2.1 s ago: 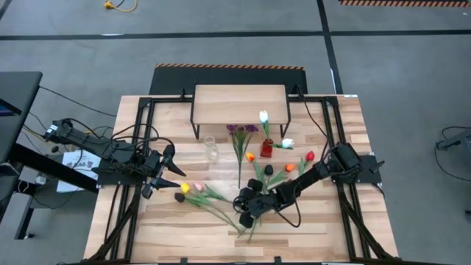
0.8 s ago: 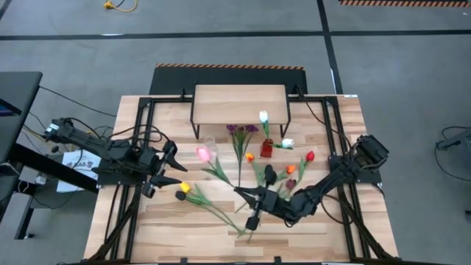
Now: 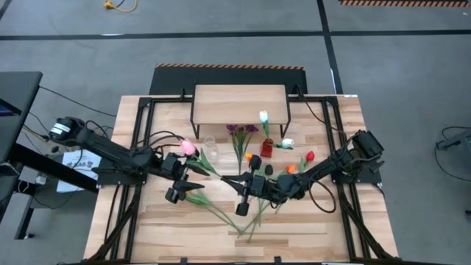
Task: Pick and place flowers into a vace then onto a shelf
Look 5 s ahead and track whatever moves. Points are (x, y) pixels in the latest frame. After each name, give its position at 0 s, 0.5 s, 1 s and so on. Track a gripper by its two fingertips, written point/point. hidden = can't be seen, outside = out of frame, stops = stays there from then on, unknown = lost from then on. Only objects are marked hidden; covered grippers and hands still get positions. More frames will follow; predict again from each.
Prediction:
pink tulip: (205, 164) (203, 163) (202, 162) (202, 163) (206, 168) (210, 172) (211, 174) (213, 175) (214, 175) (232, 159) (260, 133)
robot's left gripper: (209, 176)/(205, 186) (213, 168)/(209, 178) (218, 166)/(215, 177) (218, 168)/(216, 173) (218, 173)/(218, 173) (217, 179)/(217, 179) (218, 183)/(218, 183) (219, 183)/(219, 183) (220, 181)/(219, 183) (214, 175)/(213, 179) (204, 179)/(202, 183)
robot's right gripper: (222, 177)/(222, 177) (221, 175)/(221, 175) (221, 175)/(221, 175) (221, 175)/(221, 175) (220, 178)/(221, 176) (219, 181)/(221, 176) (217, 183)/(218, 178) (213, 182)/(213, 177) (214, 177)/(214, 176) (223, 170)/(223, 170) (254, 138)/(254, 138)

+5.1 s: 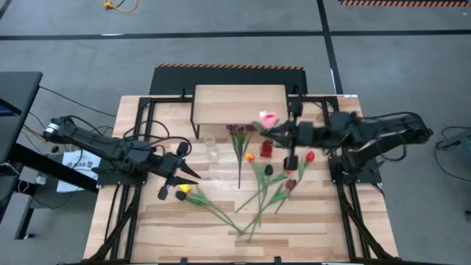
pink tulip: (266, 128) (280, 116) (294, 103) (287, 109) (282, 110) (284, 111) (285, 118) (282, 124) (286, 123) (291, 125) (290, 130)
robot's left gripper: (201, 178)/(199, 183) (185, 165)/(183, 170) (186, 148)/(186, 153) stops
robot's right gripper: (261, 133)/(261, 133) (285, 115)/(285, 115) (286, 108)/(286, 108) (280, 113)/(280, 113) (276, 117)/(276, 117) (279, 116)/(279, 116) (278, 121)/(278, 116) (275, 130)/(275, 120) (276, 131)/(276, 121) (284, 136)/(284, 126) (284, 142)/(284, 132)

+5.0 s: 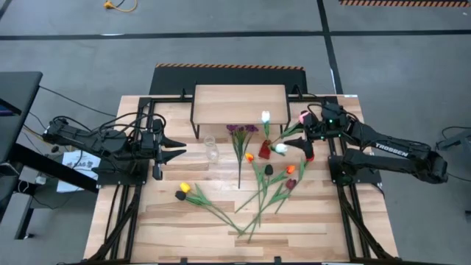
robot's left gripper: (187, 145)/(187, 150) (187, 145)/(187, 150) (187, 145)/(187, 150) (187, 146)/(187, 150) (187, 146)/(187, 150) (185, 149)/(185, 153) (179, 149)/(178, 154) (177, 158)/(176, 162) (177, 158)/(176, 163) (188, 182)/(186, 186) (213, 181)/(212, 185)
robot's right gripper: (284, 142)/(284, 132) (284, 142)/(284, 131) (286, 142)/(287, 132) (291, 143)/(292, 133) (292, 153)/(294, 143) (294, 156)/(297, 147) (292, 171)/(296, 162) (282, 191)/(287, 183) (267, 207)/(271, 198) (265, 203)/(270, 194) (265, 204)/(270, 194)

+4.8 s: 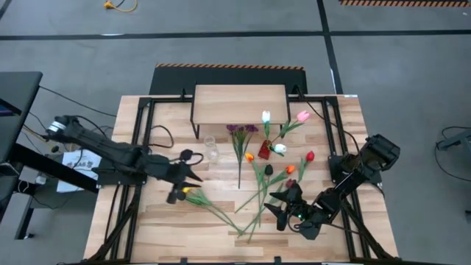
robot's left gripper: (202, 182)/(201, 186) (226, 178)/(226, 182) (233, 166)/(235, 169) (237, 164)/(238, 168) (233, 172)/(237, 178) (243, 175)/(249, 181) (238, 175)/(244, 180) (237, 173)/(243, 177) (237, 175)/(243, 179) stops
robot's right gripper: (265, 203)/(270, 194) (265, 204)/(270, 194) (264, 202)/(269, 192) (264, 202)/(269, 191) (264, 202)/(269, 191) (266, 206)/(270, 195) (269, 212)/(272, 200) stops

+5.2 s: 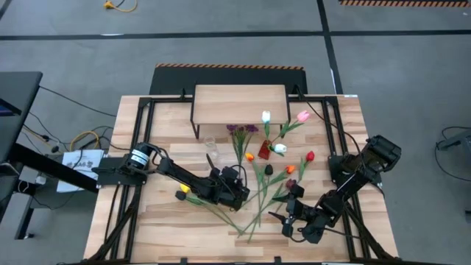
purple flower bunch: (241, 147) (246, 148) (253, 149) (251, 149) (244, 151) (238, 155) (236, 158) (235, 160) (227, 163) (239, 168) (246, 170)
robot's left gripper: (234, 178)/(239, 181) (235, 179)/(236, 180) (234, 178)/(234, 178) (231, 177)/(231, 177) (225, 181)/(225, 181) (218, 189)/(218, 189) (211, 191)/(211, 191) (214, 191)/(214, 191) (204, 198)/(204, 198) (209, 205)/(209, 205) (213, 211)/(213, 211)

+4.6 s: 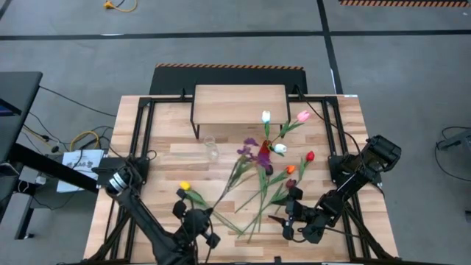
purple flower bunch: (242, 169) (247, 170) (252, 172) (255, 174) (254, 171) (254, 167) (241, 172) (230, 177) stops
robot's left gripper: (211, 208)/(211, 208) (214, 210)/(214, 210) (218, 212)/(218, 212) (219, 213)/(219, 213) (219, 213)/(219, 213) (219, 213)/(219, 213) (219, 213)/(219, 213) (220, 211)/(220, 211) (228, 198)/(228, 198) (230, 191)/(234, 194) (228, 190)/(235, 193)
robot's right gripper: (269, 216)/(272, 203) (267, 218)/(269, 205) (258, 213)/(258, 198) (248, 216)/(243, 200) (240, 213)/(235, 197) (237, 216)/(233, 200) (237, 219)/(233, 204) (240, 219)/(240, 205) (251, 217)/(250, 204) (262, 219)/(261, 206) (262, 218)/(260, 205)

